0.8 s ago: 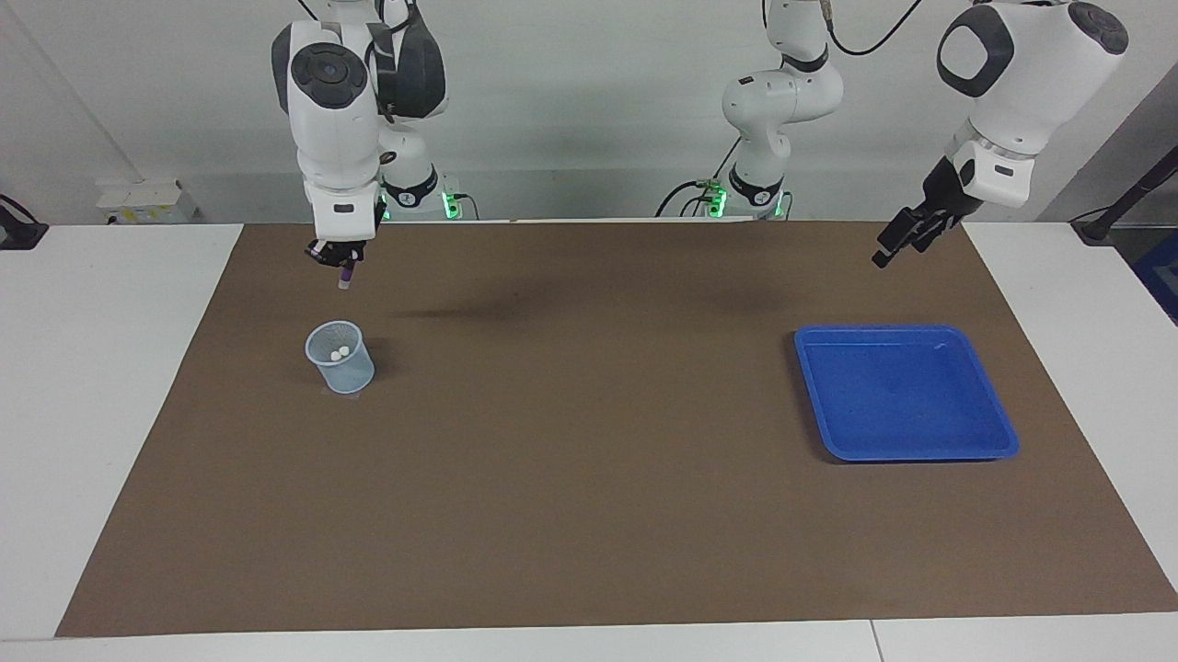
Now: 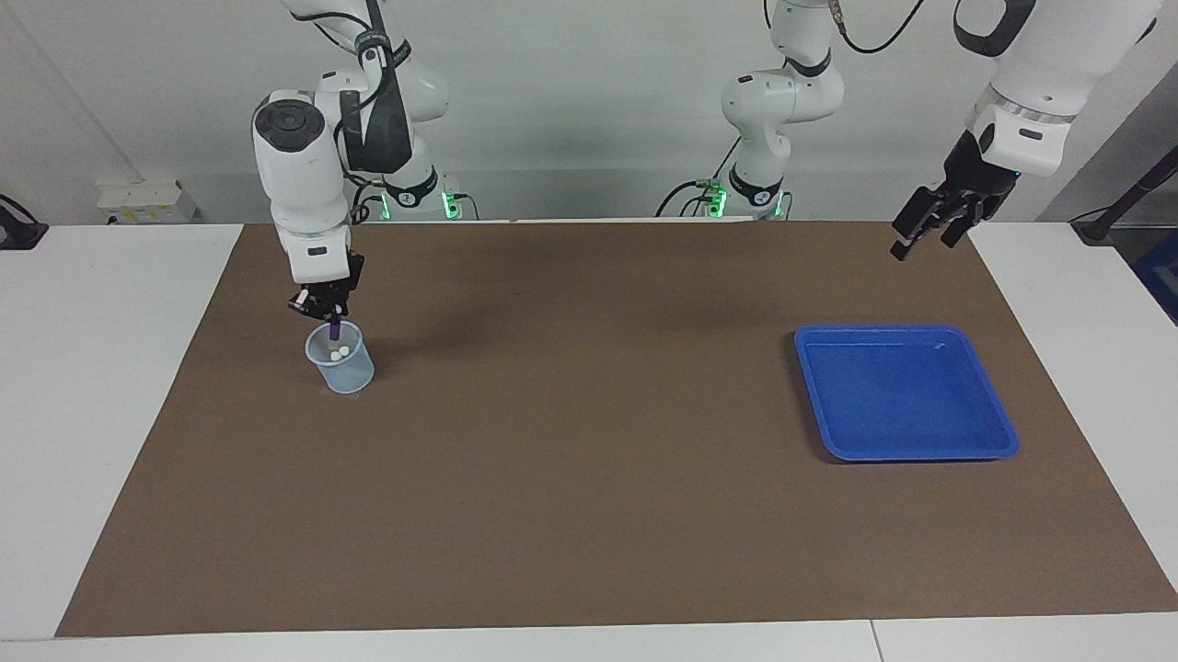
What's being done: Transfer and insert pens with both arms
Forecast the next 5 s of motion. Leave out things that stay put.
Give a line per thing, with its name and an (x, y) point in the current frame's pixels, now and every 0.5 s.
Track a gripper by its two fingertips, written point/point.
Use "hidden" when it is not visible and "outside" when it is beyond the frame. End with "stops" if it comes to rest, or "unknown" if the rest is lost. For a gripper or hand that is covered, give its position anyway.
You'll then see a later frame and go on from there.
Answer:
purple pen with white cap: (335, 336) (342, 343) (346, 358) stops
robot's left gripper: (901, 255)/(948, 242) (922, 229)/(979, 214) (930, 231)/(992, 218) (903, 245)/(964, 236) (897, 244)/(958, 235) stops
robot's right gripper: (334, 322)/(341, 315) (335, 325)/(344, 317) (324, 307)/(353, 281) (305, 268)/(346, 244) (295, 272)/(347, 244) (297, 271)/(356, 252) (309, 270)/(369, 254) (302, 268)/(364, 257) (292, 271)/(354, 260) stops

